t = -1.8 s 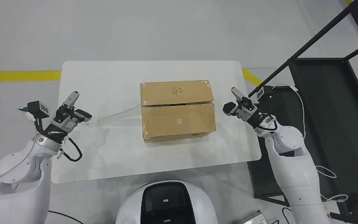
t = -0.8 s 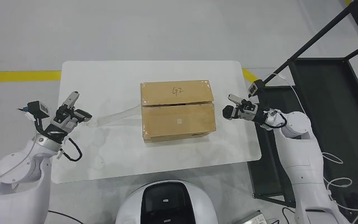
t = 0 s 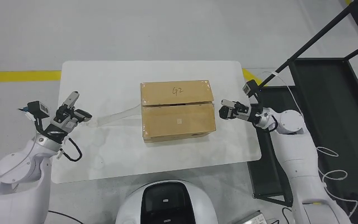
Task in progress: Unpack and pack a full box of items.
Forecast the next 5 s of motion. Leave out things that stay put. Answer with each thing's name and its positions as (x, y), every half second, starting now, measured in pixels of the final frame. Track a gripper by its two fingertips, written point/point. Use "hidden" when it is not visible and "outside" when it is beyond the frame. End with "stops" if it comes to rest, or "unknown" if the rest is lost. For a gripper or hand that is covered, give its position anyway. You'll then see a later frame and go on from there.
cardboard box: (178, 111) (178, 111) (178, 114) (179, 117) (179, 120) stops
robot's left gripper: (88, 109)/(75, 92) (88, 109)/(75, 92) (88, 109)/(75, 92) (88, 109)/(75, 92) (88, 109)/(75, 92) (88, 109)/(75, 92) (88, 109)/(75, 92) (96, 105)/(82, 90) (142, 116)/(128, 102) (148, 117)/(131, 100) (151, 124)/(149, 110)
robot's right gripper: (223, 101)/(219, 111) (218, 98)/(212, 108) (223, 94)/(212, 106) (229, 108)/(213, 120) (214, 146)/(207, 151) (204, 151)/(202, 153) (202, 146)/(200, 148) (228, 132)/(212, 140) (247, 119)/(223, 129) stops

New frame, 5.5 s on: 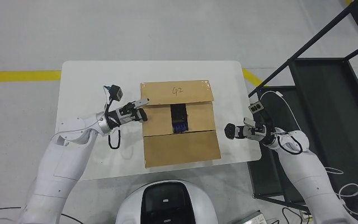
cardboard box: (179, 122) (179, 122) (179, 115) (179, 112) stops
robot's left gripper: (148, 113)/(147, 99) (153, 97)/(149, 81) (153, 75)/(148, 54) (154, 75)/(149, 54) (151, 61)/(148, 38) (143, 72)/(149, 51) (133, 67)/(138, 46) (122, 63)/(111, 45) (116, 92)/(97, 81) (113, 99)/(88, 90) (114, 107)/(99, 97)
robot's right gripper: (247, 119)/(223, 129) (247, 119)/(223, 129) (247, 119)/(223, 129) (247, 119)/(223, 129) (247, 119)/(223, 129) (247, 119)/(223, 129) (247, 119)/(223, 129) (207, 115)/(201, 121) (173, 118)/(182, 122) (171, 117)/(180, 121) (162, 119)/(176, 123)

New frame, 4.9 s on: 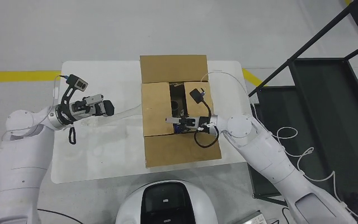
robot's left gripper: (116, 106)/(100, 96) (102, 100)/(82, 88) (97, 94)/(73, 78) (111, 105)/(100, 88) (121, 89)/(98, 75) (123, 103)/(124, 87) (131, 107)/(135, 93) (152, 95)/(161, 88) (177, 95)/(193, 87) (178, 94)/(194, 86) (183, 97)/(198, 87)
robot's right gripper: (166, 119)/(177, 123) (142, 118)/(152, 120) (102, 144)/(123, 137) (122, 132)/(140, 130) (162, 116)/(172, 120) (195, 109)/(199, 117) (193, 111)/(198, 120) (206, 106)/(209, 115) (217, 106)/(218, 118) (215, 106)/(216, 118) (210, 110)/(212, 121)

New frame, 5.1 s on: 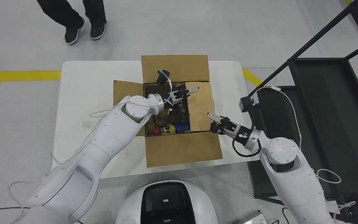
cardboard box: (176, 110) (176, 110) (176, 110) (178, 110) (175, 110) (167, 108) stops
hollow metal cylinder: (174, 108) (174, 108) (174, 108) (174, 108) (172, 107) (167, 105) (164, 105) stops
round metal flange: (187, 114) (187, 114) (187, 114) (187, 114) (185, 113) (180, 112) (177, 112) (176, 111) (176, 111) hidden hidden
WD-40 spray can: (175, 128) (175, 128) (175, 128) (175, 128) (173, 128) (167, 125) (164, 125) stops
robot's left gripper: (184, 98)/(199, 87) (197, 87)/(206, 75) (209, 94)/(220, 84) (189, 83)/(196, 78) (157, 86)/(164, 87) (126, 96)/(128, 94) (107, 104)/(99, 101) (90, 109)/(76, 104) (86, 108)/(67, 104) stops
robot's right gripper: (208, 113)/(211, 123) (194, 133)/(199, 139) (205, 117)/(205, 127) (228, 100)/(229, 111) (215, 106)/(223, 119) (201, 102)/(210, 114) (183, 98)/(201, 99) (155, 108)/(182, 99) (156, 108)/(182, 99) (152, 109)/(179, 97) (147, 109)/(173, 99)

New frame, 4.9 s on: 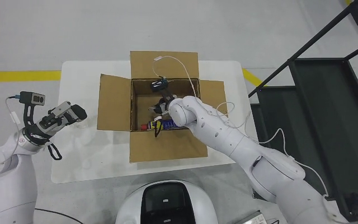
hollow metal cylinder: (163, 105) (163, 105) (162, 100) (183, 96) (208, 93) (230, 92) (237, 104) (236, 103) stops
robot's right gripper: (147, 110)/(174, 99) (151, 108)/(171, 101) (156, 98)/(164, 95) (164, 98)/(172, 95) (199, 88)/(208, 86) (228, 89)/(237, 88) (236, 100)/(244, 101) (231, 97)/(238, 98) (228, 97)/(237, 98) (226, 83)/(253, 87) (176, 96)/(204, 83)

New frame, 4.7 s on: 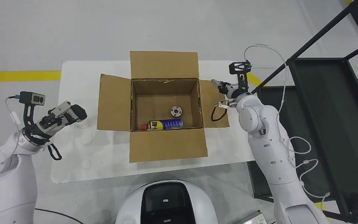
robot's right gripper: (210, 81)/(239, 79) (166, 104)/(192, 89) (164, 105)/(191, 90) (164, 105)/(191, 90) (164, 105)/(191, 90) (162, 110)/(189, 100) (161, 110)/(187, 104) (161, 111)/(187, 105) (160, 112)/(186, 105) (161, 112)/(187, 107) (168, 111)/(181, 108)

